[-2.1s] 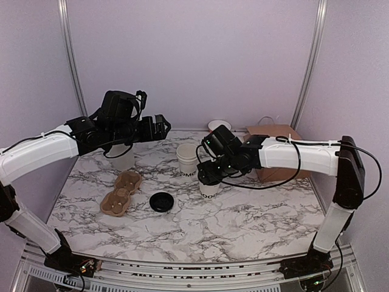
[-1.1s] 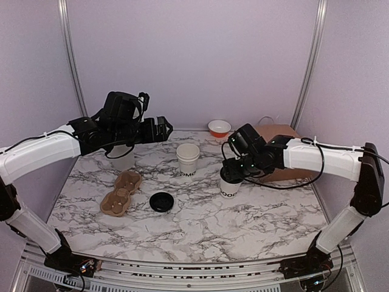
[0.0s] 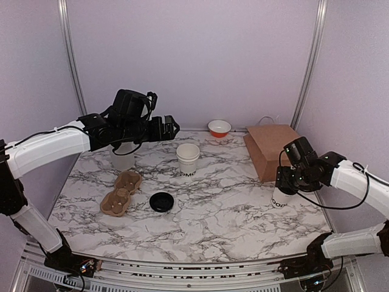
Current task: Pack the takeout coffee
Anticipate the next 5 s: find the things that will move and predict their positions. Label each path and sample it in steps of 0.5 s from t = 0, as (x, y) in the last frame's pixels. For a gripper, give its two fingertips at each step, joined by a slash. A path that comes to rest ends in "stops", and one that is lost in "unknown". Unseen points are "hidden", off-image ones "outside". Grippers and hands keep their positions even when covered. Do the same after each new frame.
brown paper bag: (280, 153) (280, 153) (280, 153) (280, 153) (280, 153) (280, 153) (280, 153) (280, 153) (280, 152) (280, 151) (274, 144)
robot's left gripper: (155, 132)/(178, 129) (155, 132)/(178, 128) (148, 131)/(172, 128) (140, 131)/(164, 127) (137, 134)/(160, 129) (135, 135)/(159, 130) (136, 136)/(159, 131) (136, 136)/(159, 131) (136, 136)/(159, 131) (138, 138)/(161, 133) (144, 135)/(167, 130)
robot's right gripper: (278, 179)/(299, 182) (277, 177)/(301, 181) (276, 158)/(300, 162) (268, 140)/(292, 144) (259, 133)/(278, 133) (252, 140)/(267, 136) (255, 140)/(267, 134) (254, 141)/(265, 135) (256, 143)/(262, 139) (257, 134)/(257, 134) (259, 111)/(259, 111)

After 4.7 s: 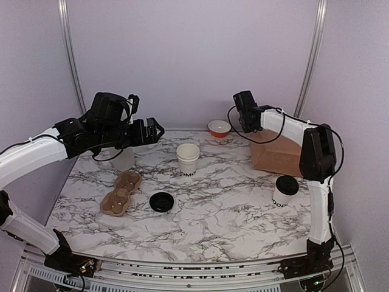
brown paper bag: (279, 150) (270, 140) (249, 128) (237, 129) (232, 139) (227, 148) (226, 149) (220, 148) (215, 160) (214, 164) (214, 168)
robot's left gripper: (140, 136)/(163, 131) (152, 128)/(175, 122) (178, 115)/(197, 110) (180, 107)/(196, 101) (174, 107)/(184, 96) (179, 104)/(188, 92) (185, 98)/(190, 91) (191, 94)/(191, 94) (206, 98)/(206, 98) (199, 108)/(199, 108) (201, 108)/(201, 108)
robot's right gripper: (257, 122)/(257, 122) (259, 106)/(259, 106) (257, 100)/(257, 100) (240, 120)/(240, 120) (235, 132)/(235, 131) (233, 136)/(234, 135) (232, 138)/(233, 137) (224, 145)/(237, 141) (231, 114)/(252, 113) (249, 105)/(269, 111) (254, 99)/(269, 108)

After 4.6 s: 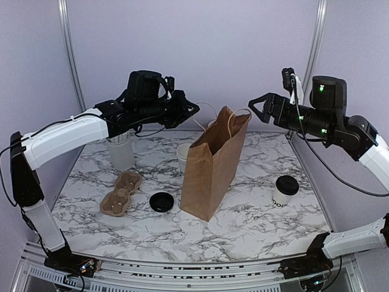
brown paper bag: (214, 164) (214, 168) (214, 171) (214, 171) (216, 163) (222, 162) (228, 166) stops
robot's left gripper: (198, 109)/(198, 109) (202, 108)/(202, 108) (201, 115)/(201, 115) (194, 112)/(194, 112) (175, 113)/(175, 113) (154, 126)/(154, 126) (167, 132)/(171, 129) (155, 125)/(163, 119) (118, 160)/(129, 150) (111, 189)/(120, 176) (113, 194)/(121, 181)
robot's right gripper: (250, 103)/(269, 110) (255, 99)/(269, 109) (238, 115)/(249, 124) (231, 109)/(238, 115) (239, 102)/(239, 102) (264, 93)/(264, 93) (231, 97)/(231, 98) (219, 101)/(219, 101) (216, 101)/(216, 101) (213, 104)/(214, 104) (213, 104)/(213, 105)

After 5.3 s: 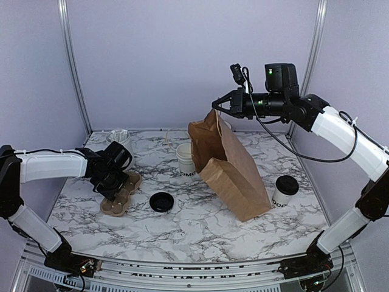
cardboard cup carrier: (121, 193) (113, 194) (112, 194) (112, 194) (112, 194) (111, 194) (112, 194) (112, 194) (112, 194) (113, 192) (120, 185)
robot's left gripper: (114, 196)/(123, 183) (99, 196)/(115, 181) (97, 185)/(115, 173) (103, 195)/(116, 184) (108, 199)/(118, 192) (107, 195)/(116, 192) (106, 198)/(120, 194) (107, 198)/(119, 191) (108, 197)/(116, 193) (107, 194)/(113, 191) (116, 189)/(121, 188)

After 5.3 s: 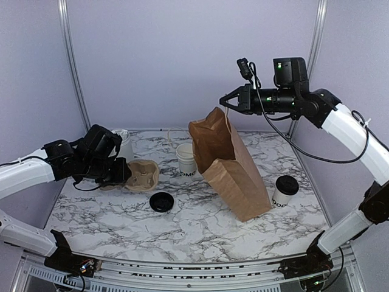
brown paper bag: (229, 165) (222, 163) (217, 161) (216, 164) (213, 163) (214, 160) (212, 162) (208, 165) (204, 169) (207, 170) (216, 173)
cardboard cup carrier: (129, 175) (134, 145) (146, 117) (178, 108) (196, 115) (198, 130) (201, 137) (198, 140) (197, 146) (201, 156) (211, 163)
robot's left gripper: (125, 175)/(131, 174) (127, 140)/(133, 141) (135, 103)/(141, 105) (173, 96)/(177, 98) (194, 106)/(196, 107) (197, 127)/(199, 129) (200, 131)/(203, 135) (193, 133)/(197, 138) (189, 133)/(193, 139) (195, 149)/(200, 156) (207, 153)/(212, 161)
robot's right gripper: (220, 102)/(220, 102) (220, 103)/(221, 103) (219, 102)/(219, 102) (212, 104)/(212, 104) (211, 98)/(211, 98) (215, 89)/(215, 89) (213, 96)/(213, 96) (211, 101)/(211, 101) (211, 108)/(211, 108) (212, 105)/(212, 105) (225, 107)/(225, 107)

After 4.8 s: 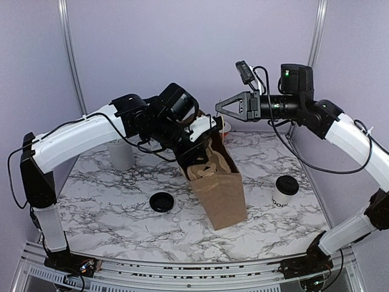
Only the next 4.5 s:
brown paper bag: (211, 171) (221, 175) (224, 174) (227, 173) (228, 173) (230, 173) (234, 173) (235, 173) stops
cardboard cup carrier: (206, 163) (216, 164) (219, 166) (220, 168) hidden hidden hidden hidden hidden hidden
robot's left gripper: (202, 154)/(207, 162) (211, 154)/(216, 161) (215, 154)/(221, 163) (217, 155)/(223, 164) (216, 147)/(225, 161) (213, 141)/(224, 154) (212, 106)/(226, 118) (196, 88)/(214, 98) (190, 109)/(209, 113) (205, 116)/(219, 118)
robot's right gripper: (217, 108)/(217, 108) (227, 108)/(227, 108) (236, 106)/(236, 106) (238, 108)/(238, 108) (238, 108)/(238, 108) (239, 106)/(239, 106) (241, 111)/(241, 112) (243, 112)/(244, 113) (247, 110)/(251, 112) (253, 111)/(263, 114)

